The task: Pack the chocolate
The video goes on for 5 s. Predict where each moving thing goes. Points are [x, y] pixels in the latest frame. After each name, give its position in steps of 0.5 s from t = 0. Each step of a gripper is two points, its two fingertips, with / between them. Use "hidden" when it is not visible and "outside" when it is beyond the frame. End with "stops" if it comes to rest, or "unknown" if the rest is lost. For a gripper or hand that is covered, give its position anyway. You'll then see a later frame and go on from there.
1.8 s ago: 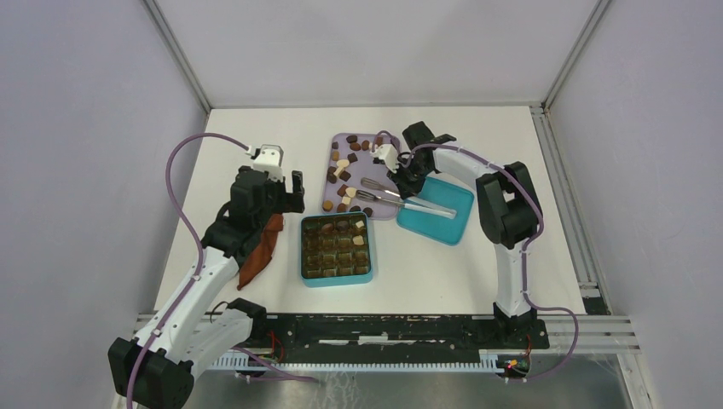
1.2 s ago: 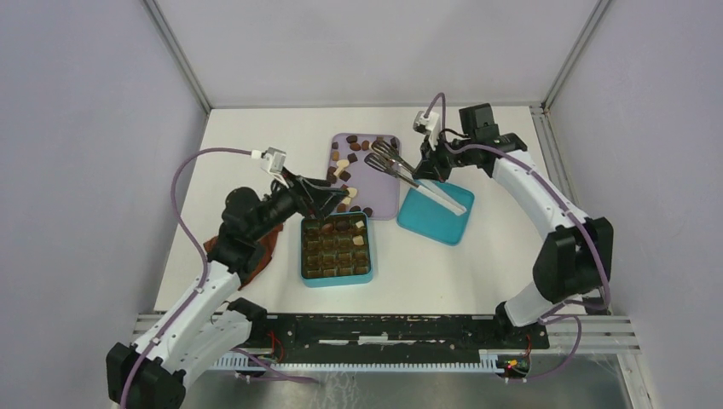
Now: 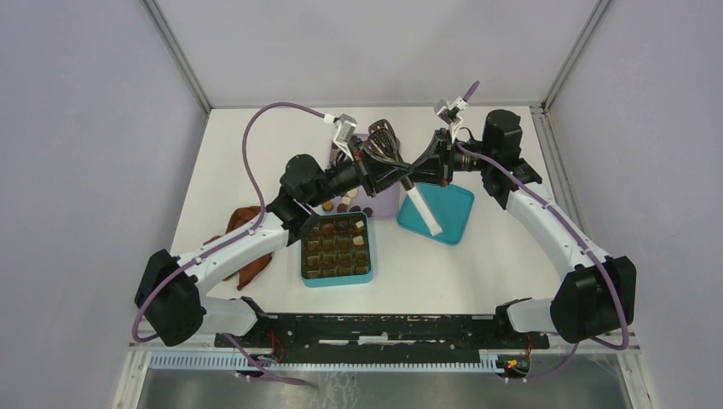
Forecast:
metal tongs with white handle: [404, 177] [390, 172] [381, 167] [380, 167] [383, 168] [383, 168] [383, 168] [398, 159] [417, 149] [408, 175] [397, 178]
robot's left gripper: [413, 166]/[413, 166] [414, 178]/[414, 178] [380, 158]/[380, 158] [384, 156]/[384, 156] [385, 156]/[385, 156] [386, 156]/[386, 156] [384, 155]/[384, 155] [371, 157]/[376, 167] [310, 175]/[336, 184] [282, 188]/[310, 194] [281, 189]/[309, 194]
robot's right gripper: [401, 176]/[401, 176] [403, 178]/[403, 178] [417, 190]/[419, 164] [392, 206]/[394, 185] [378, 200]/[376, 186] [377, 194]/[375, 183] [376, 190]/[375, 185] [385, 185]/[384, 179] [408, 165]/[413, 156] [408, 192]/[412, 183] [395, 190]/[399, 181]

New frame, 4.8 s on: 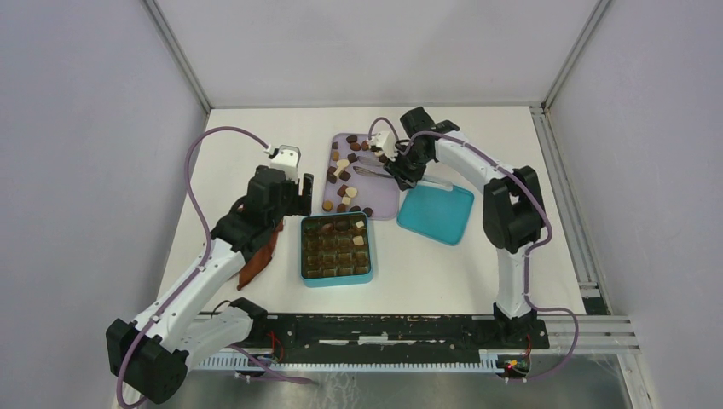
metal tongs with white handle: [401, 176] [392, 180] [387, 181] [385, 182] [389, 182] [396, 195] [400, 222] [396, 233] [393, 233] [391, 229] [393, 206]
brown chocolate piece: [345, 176] [345, 176] [345, 176] [345, 176] [345, 174] [345, 184] [345, 217] [343, 234] [342, 238] stops
robot's right gripper: [401, 188]/[405, 179] [392, 192]/[396, 184] [385, 194]/[389, 185] [385, 194]/[388, 188] [388, 194]/[391, 188] [396, 207]/[398, 200] [403, 240]/[403, 231] [397, 249]/[397, 240] [394, 244]/[394, 235] [394, 245]/[393, 233] [395, 218]/[396, 209]

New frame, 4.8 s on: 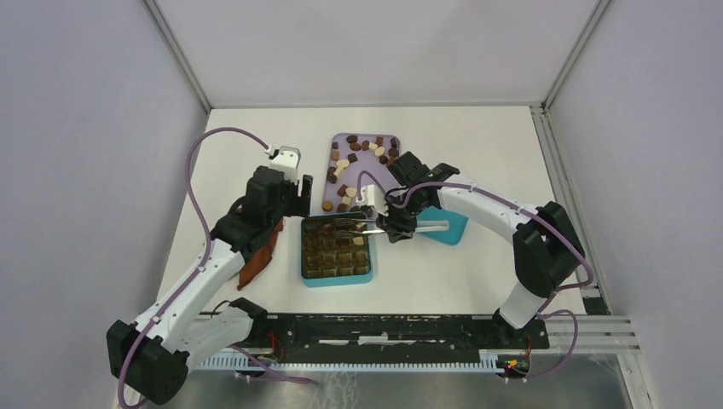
metal tongs with white handle: [390, 227] [396, 181] [396, 180] [393, 169] [390, 168] [387, 168] [385, 168] [387, 171] [397, 175] [406, 193] [396, 221]
dark chocolate square: [351, 157] [351, 157] [351, 157] [351, 157] [351, 157] [348, 155] [346, 155] [348, 157] [353, 159] [354, 178] [340, 215]
robot's right gripper: [390, 240]/[390, 229] [395, 193]/[398, 184] [398, 191]/[401, 183] [395, 179]/[399, 171] [391, 179]/[395, 171] [387, 179]/[392, 171] [385, 180]/[390, 172] [385, 179]/[388, 173] [399, 184]/[403, 178] [405, 203]/[407, 196] [391, 234]/[391, 226]

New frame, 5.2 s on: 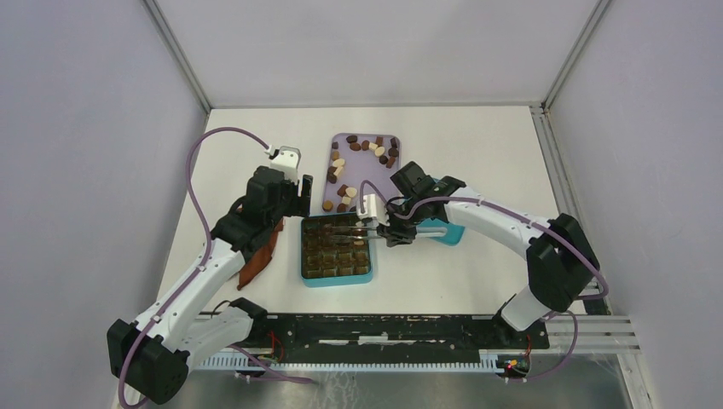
metal tongs with white handle: [385, 233] [384, 230] [381, 231] [380, 224] [387, 200] [412, 171] [411, 157] [410, 155] [409, 157] [409, 159] [411, 164]
robot's right gripper: [388, 244]/[386, 235] [386, 239]/[385, 230] [384, 245]/[383, 236] [380, 244]/[379, 232] [376, 225]/[375, 214] [415, 182]/[419, 173] [416, 171]/[421, 163] [409, 167]/[414, 159] [409, 170]/[413, 162] [409, 169]/[412, 163] [411, 173]/[414, 168]

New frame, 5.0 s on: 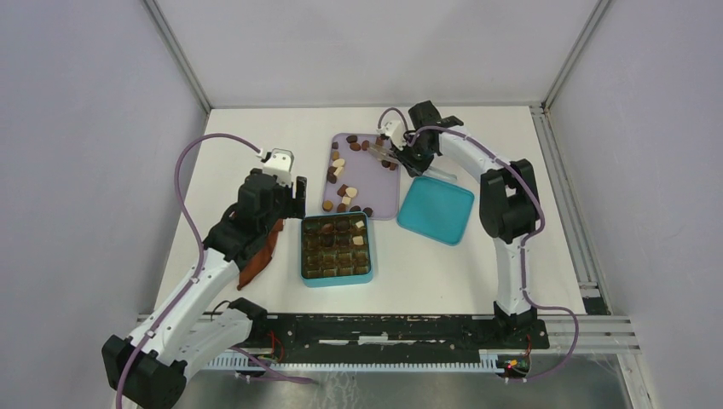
metal tongs with white handle: [411, 164] [410, 181] [386, 219] [363, 233] [361, 232] [360, 232] [366, 220] [403, 176] [403, 189] [402, 192] [398, 193]
white chocolate square: [373, 149] [364, 163] [331, 214] [311, 236] [310, 237] [311, 242] stops
robot's left gripper: [276, 190]/[304, 195] [272, 188]/[300, 192] [246, 188]/[280, 187] stops
robot's right gripper: [411, 174]/[414, 169] [409, 192]/[412, 186] [384, 235]/[383, 227] [364, 243]/[363, 236] [362, 243]/[361, 235] [363, 243]/[362, 234] [367, 231]/[367, 224] [400, 187]/[402, 181] [403, 201]/[405, 194] [402, 206]/[405, 196] [398, 205]/[401, 195]

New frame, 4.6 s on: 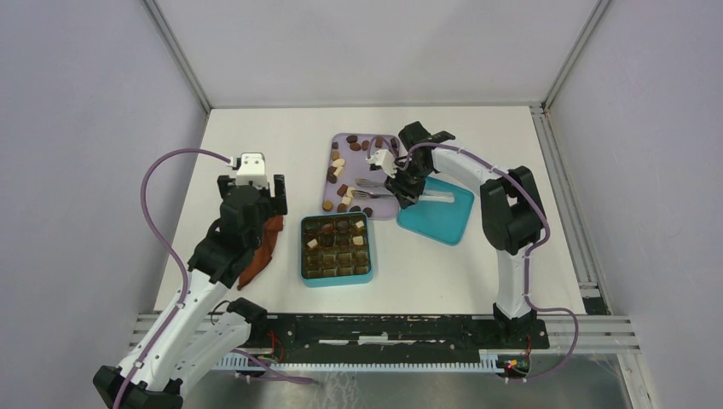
metal tongs with white handle: [401, 193] [397, 193] [394, 191] [395, 190] [396, 189] [398, 187] [404, 187] [411, 204] [415, 228] [409, 238] [409, 238]
white chocolate piece: [351, 192] [351, 190] [352, 188] [354, 186] [355, 185] [357, 181] [358, 177] [358, 196] [361, 230] [358, 246] [360, 250]
robot's right gripper: [402, 207]/[404, 197] [397, 208]/[399, 198] [395, 204]/[398, 194] [397, 204]/[400, 193] [397, 204]/[400, 194] [399, 201]/[402, 193] [403, 198]/[406, 190] [409, 215]/[409, 205] [415, 247]/[413, 236] [412, 251]/[409, 240] [412, 253]/[409, 239]

